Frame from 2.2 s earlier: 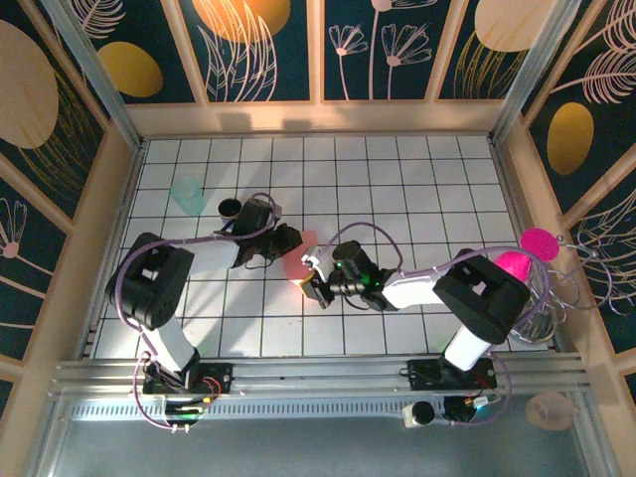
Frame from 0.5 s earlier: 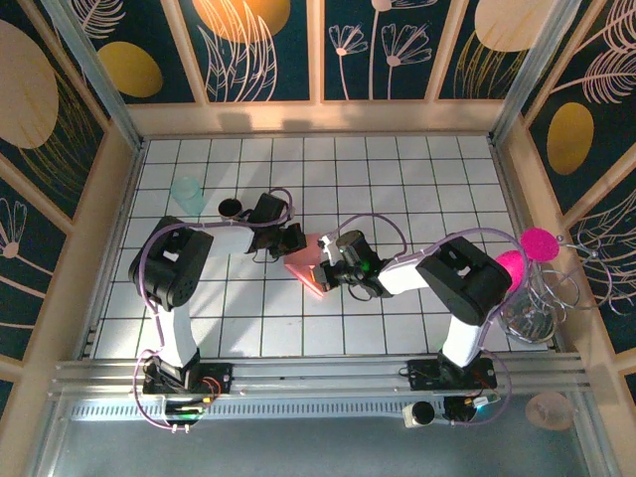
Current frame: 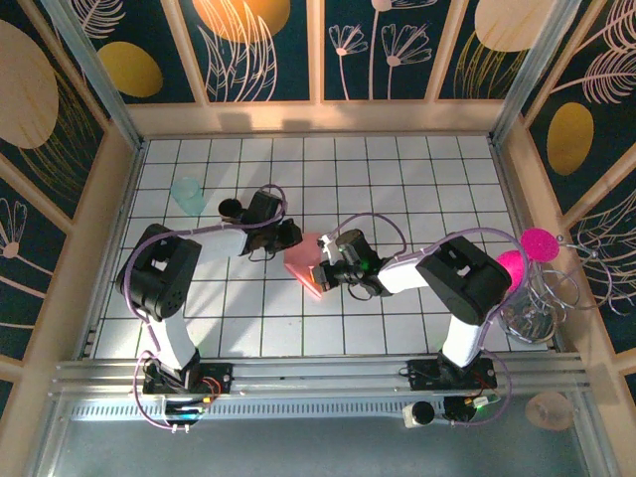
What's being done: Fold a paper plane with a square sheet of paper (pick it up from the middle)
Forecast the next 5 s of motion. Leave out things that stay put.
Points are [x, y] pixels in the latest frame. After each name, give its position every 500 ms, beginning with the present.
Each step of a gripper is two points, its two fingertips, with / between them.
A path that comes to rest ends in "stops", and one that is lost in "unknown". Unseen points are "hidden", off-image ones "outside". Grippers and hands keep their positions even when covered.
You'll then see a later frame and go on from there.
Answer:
robot's left gripper: [297, 239]/[300, 238] [297, 245]/[298, 245] [297, 245]/[298, 244] [289, 234]/[293, 232] [296, 264]/[298, 263] [297, 269]/[298, 269] stops
robot's right gripper: [312, 272]/[312, 272] [311, 273]/[311, 273] [310, 274]/[311, 274] [310, 273]/[310, 273] [309, 273]/[310, 273] [309, 273]/[309, 273] [309, 273]/[309, 273] [308, 273]/[309, 273] [317, 256]/[325, 256] [306, 277]/[307, 277] [302, 281]/[303, 281]

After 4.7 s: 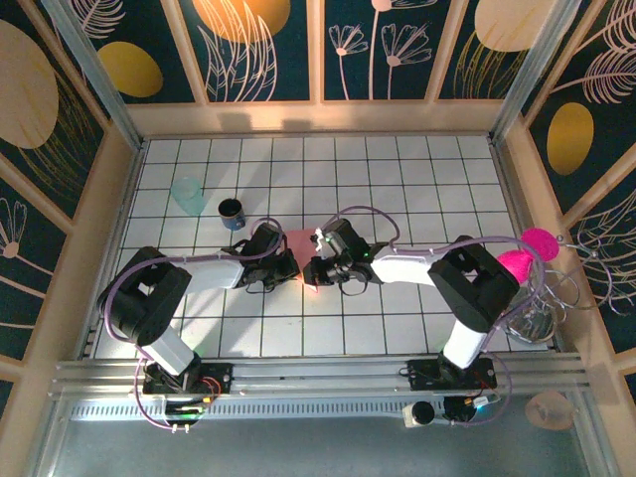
robot's right gripper: [303, 278]/[304, 278] [304, 283]/[305, 283] [307, 284]/[308, 284] [308, 284]/[309, 284] [308, 284]/[309, 284] [308, 284]/[309, 284] [309, 286]/[310, 286] [315, 290]/[315, 290] [308, 280]/[309, 280] [313, 285]/[313, 285] [325, 288]/[325, 288]

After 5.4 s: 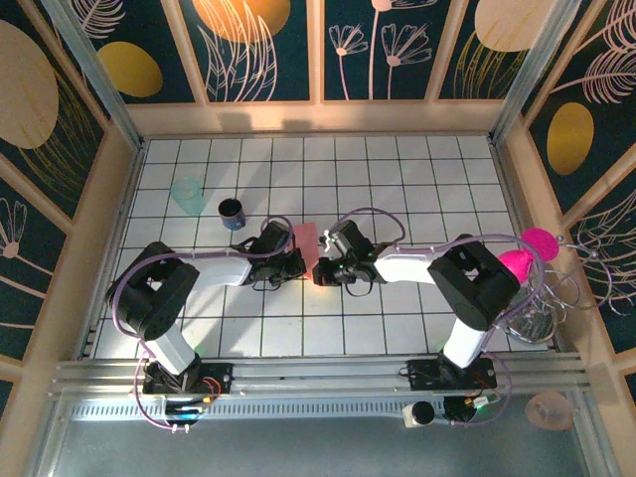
pink sheet of paper: [303, 251] [304, 251] [304, 250] [308, 248] [310, 246] [312, 245] stops
robot's left gripper: [301, 270]/[302, 270] [306, 262]/[307, 262] [310, 272]/[311, 271] [309, 272]/[309, 271] [302, 260]/[302, 260] [288, 245]/[288, 245] [278, 232]/[282, 231] [282, 257]/[290, 251] [294, 257]/[300, 253] [298, 256]/[301, 254] [301, 251]/[305, 248]
robot's right gripper: [314, 278]/[314, 278] [316, 280]/[316, 280] [315, 280]/[315, 280] [316, 280]/[317, 280] [318, 279]/[318, 279] [319, 276]/[320, 276] [318, 266]/[324, 267] [311, 252]/[319, 255] [318, 257]/[325, 260] stops

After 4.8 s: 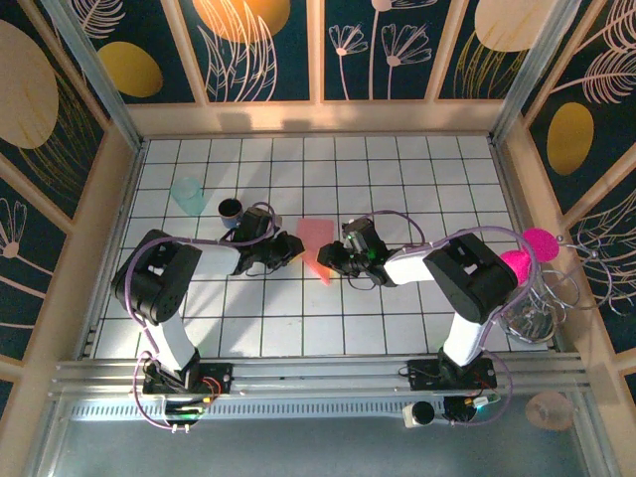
pink sheet of paper: [316, 246] [316, 247] [317, 248] [299, 237] [294, 236] [293, 235] [293, 237] [294, 236] [295, 241] [297, 247] [298, 249]
robot's left gripper: [301, 252]/[304, 250] [300, 249]/[304, 246] [303, 248]/[303, 248] [292, 233]/[292, 233] [290, 235]/[290, 235] [290, 234]/[290, 233] [290, 237]/[290, 236] [279, 229]/[292, 221] [263, 234]/[277, 224] [280, 251]/[290, 243] [290, 255]/[299, 247]
robot's right gripper: [318, 257]/[325, 260] [319, 257]/[325, 260] [319, 257]/[325, 259] [316, 245]/[328, 245] [300, 260]/[311, 256] [301, 259]/[312, 255] [308, 257]/[315, 254] [310, 258]/[310, 258] [311, 260]/[312, 260] [312, 265]/[312, 264] [315, 266]/[315, 266]

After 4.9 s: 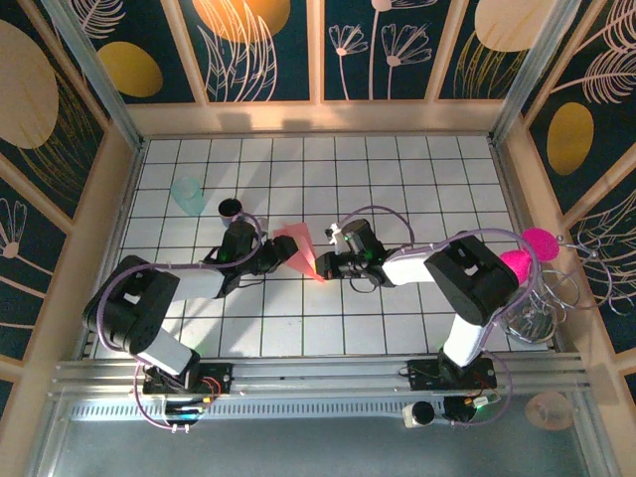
robot's left gripper: [289, 254]/[298, 246] [294, 256]/[304, 248] [291, 258]/[303, 251] [291, 257]/[305, 249] [289, 257]/[302, 250] [289, 256]/[301, 250] [289, 256]/[301, 250] [289, 256]/[301, 250] [285, 255]/[298, 249] [291, 248]/[297, 245] [302, 254]/[305, 252]

